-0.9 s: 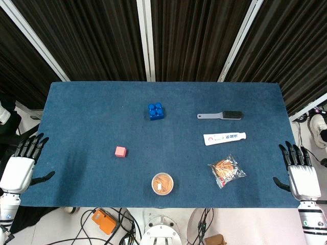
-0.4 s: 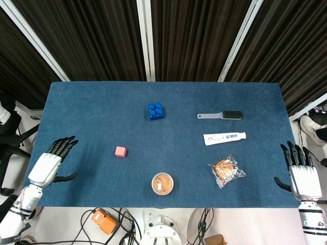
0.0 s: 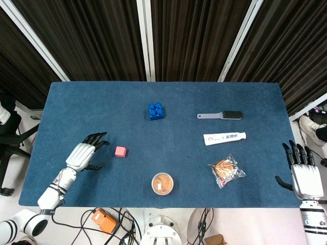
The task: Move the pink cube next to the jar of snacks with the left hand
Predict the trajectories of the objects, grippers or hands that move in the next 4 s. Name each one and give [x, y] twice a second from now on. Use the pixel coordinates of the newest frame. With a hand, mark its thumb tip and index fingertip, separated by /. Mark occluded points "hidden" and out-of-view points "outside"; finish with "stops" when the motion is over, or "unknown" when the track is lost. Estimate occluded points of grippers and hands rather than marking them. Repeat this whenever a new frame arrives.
pink cube: [121, 152] [121, 152] [122, 150] [136, 151] [152, 156] [155, 161] [153, 166] stops
left robot hand: [105, 163]/[109, 144] [116, 159]/[120, 144] [121, 155]/[124, 144] [135, 158]/[139, 146] [151, 162]/[155, 151] [156, 167]/[157, 156] [156, 172]/[155, 159] [145, 166]/[142, 147] [93, 151]/[92, 128]
right robot hand: [276, 176]/[283, 143] [277, 176]/[284, 143] [278, 176]/[287, 143] [278, 177]/[288, 143] [290, 179]/[308, 145] [298, 180]/[320, 145] [300, 179]/[324, 145] [301, 179]/[324, 145] [294, 179]/[313, 145]

